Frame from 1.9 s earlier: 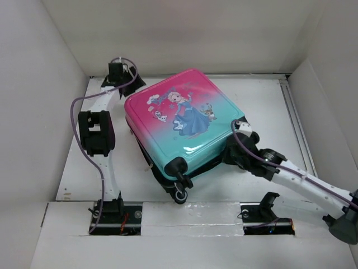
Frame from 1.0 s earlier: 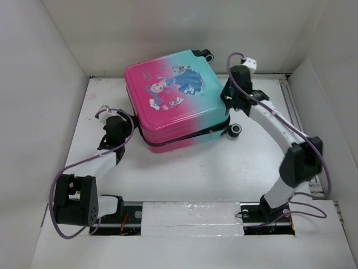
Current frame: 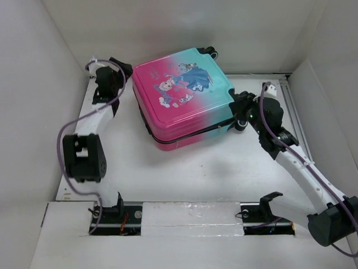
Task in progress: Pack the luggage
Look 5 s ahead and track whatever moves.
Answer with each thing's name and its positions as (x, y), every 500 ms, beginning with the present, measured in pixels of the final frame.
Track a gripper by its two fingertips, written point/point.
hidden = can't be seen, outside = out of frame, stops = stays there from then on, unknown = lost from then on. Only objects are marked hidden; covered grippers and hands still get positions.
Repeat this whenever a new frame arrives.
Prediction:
pink and teal suitcase: (185, 99) (182, 99) (180, 100) (185, 116) (186, 117) (186, 116) (182, 114) (177, 113) (169, 113) stops
robot's left gripper: (119, 79)/(130, 66) (129, 73)/(138, 65) (142, 81)/(149, 74) (132, 107)/(141, 98) (128, 97)/(140, 87) (124, 123)/(130, 118) (129, 124)/(133, 120) (141, 102)/(145, 99) (134, 104)/(142, 100) (200, 71)/(213, 72) (183, 163)/(193, 166)
robot's right gripper: (232, 103)/(232, 103) (239, 115)/(239, 115) (233, 111)/(233, 111) (228, 92)/(228, 92) (226, 74)/(233, 78) (236, 117)/(236, 117) (229, 116)/(229, 116) (217, 113)/(217, 113) (215, 130)/(216, 130) (213, 148)/(216, 148) (210, 148)/(213, 146)

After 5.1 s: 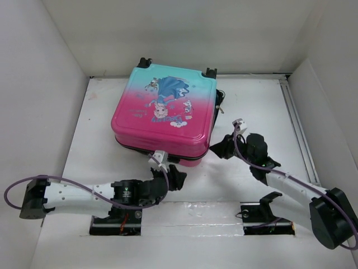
pink and teal suitcase: (167, 113) (167, 113) (167, 113) (167, 113) (169, 110) (173, 104) (174, 102) (174, 102) (174, 102) (176, 102) (179, 103)
robot's left gripper: (176, 171)/(186, 172) (162, 159)/(172, 157) (168, 160)/(178, 160) (171, 160)/(180, 161) (177, 157)/(187, 158) (193, 145)/(203, 146) (168, 138)/(181, 138) (136, 96)/(151, 87) (111, 97)/(118, 84) (119, 102)/(126, 90) (126, 98)/(133, 88)
robot's right gripper: (209, 147)/(212, 146) (206, 148)/(209, 147) (205, 147)/(207, 146) (206, 148)/(206, 147) (203, 158)/(204, 158) (191, 172)/(191, 172) (202, 156)/(203, 156) (208, 144)/(215, 144) (207, 142)/(213, 141) (208, 140)/(208, 140) (204, 150)/(204, 150)

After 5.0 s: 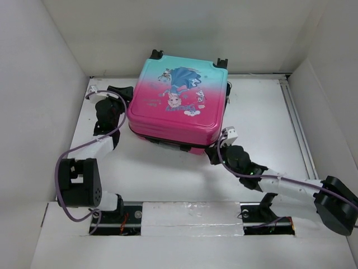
pink and teal suitcase: (180, 103) (187, 101) (190, 103) (189, 106) (188, 106) (187, 106) (184, 106) (184, 111) stops
robot's left gripper: (126, 98)/(133, 88) (134, 99)/(141, 90) (139, 102)/(146, 94) (137, 106)/(148, 97) (118, 102)/(126, 90) (132, 111)/(140, 101) (132, 133)/(141, 124) (134, 140)/(151, 132) (118, 94)/(133, 80) (136, 130)/(139, 128) (158, 154)/(161, 153)
robot's right gripper: (204, 150)/(204, 150) (189, 150)/(189, 150) (166, 143)/(166, 143) (158, 152)/(164, 148) (242, 93)/(242, 93) (232, 105)/(232, 105) (222, 86)/(222, 86) (221, 74)/(228, 75) (209, 135)/(209, 135) (197, 155)/(201, 153) (197, 155)/(197, 155)

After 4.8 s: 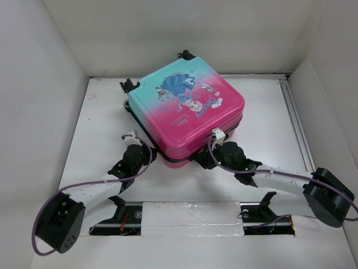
pink and teal suitcase: (185, 111) (188, 106) (192, 102) (196, 101) (196, 101) (196, 101) (196, 101) (197, 101) (195, 100) stops
robot's left gripper: (152, 151)/(156, 149) (166, 153)/(169, 153) (179, 148)/(182, 148) (178, 138)/(182, 137) (176, 143)/(181, 142) (182, 149)/(187, 149) (190, 148)/(195, 148) (196, 147)/(201, 147) (181, 144)/(195, 145) (128, 106)/(139, 93) (129, 95)/(133, 79)
robot's right gripper: (195, 157)/(198, 156) (203, 153)/(203, 153) (185, 179)/(185, 179) (198, 159)/(201, 159) (219, 144)/(223, 144) (216, 144)/(220, 143) (216, 145)/(216, 145) (209, 157)/(209, 157) (196, 151)/(196, 151) (194, 152)/(194, 152) (193, 153)/(193, 153)

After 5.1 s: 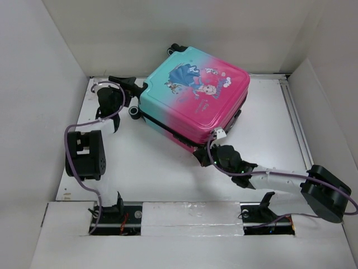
pink and teal suitcase: (193, 100) (193, 101) (187, 103) (188, 104) (197, 104) (204, 101) (204, 102) (204, 103) (201, 103) (193, 105) (182, 102)
robot's left gripper: (131, 93)/(134, 78) (136, 88)/(135, 79) (130, 114)/(132, 106) (145, 131)/(149, 126) (165, 130)/(171, 127) (170, 127)/(184, 123) (125, 98)/(131, 83) (142, 92)/(144, 78) (146, 82)/(144, 75) (133, 102)/(134, 94) (138, 127)/(142, 123)
robot's right gripper: (193, 153)/(193, 153) (193, 153)/(193, 153) (207, 148)/(207, 148) (176, 157)/(176, 157) (178, 157)/(178, 157) (180, 156)/(180, 156) (184, 160)/(184, 160) (184, 160)/(184, 160) (183, 160)/(183, 160) (200, 158)/(200, 158) (208, 142)/(208, 142)

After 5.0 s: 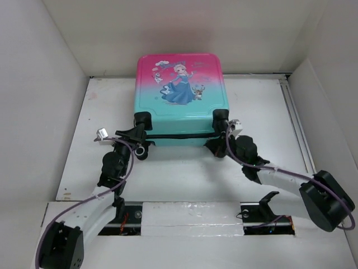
pink and teal suitcase: (181, 101) (185, 101) (187, 100) (188, 99) (186, 99) (185, 98) (185, 98) (185, 98) (185, 98) (187, 98) (191, 98)
robot's left gripper: (138, 128)/(142, 123) (145, 130)/(150, 127) (150, 130)/(155, 127) (152, 130)/(157, 127) (154, 131)/(159, 128) (154, 131)/(159, 128) (154, 131)/(159, 129) (154, 131)/(159, 129) (154, 131)/(159, 129) (155, 132)/(160, 129) (178, 136)/(184, 134)
robot's right gripper: (205, 144)/(205, 144) (177, 154)/(177, 154) (193, 146)/(197, 145) (214, 138)/(220, 138) (210, 130)/(215, 130) (213, 142)/(219, 142) (210, 140)/(216, 139) (210, 133)/(216, 132) (212, 129)/(212, 129) (202, 134)/(202, 134) (169, 148)/(169, 148)

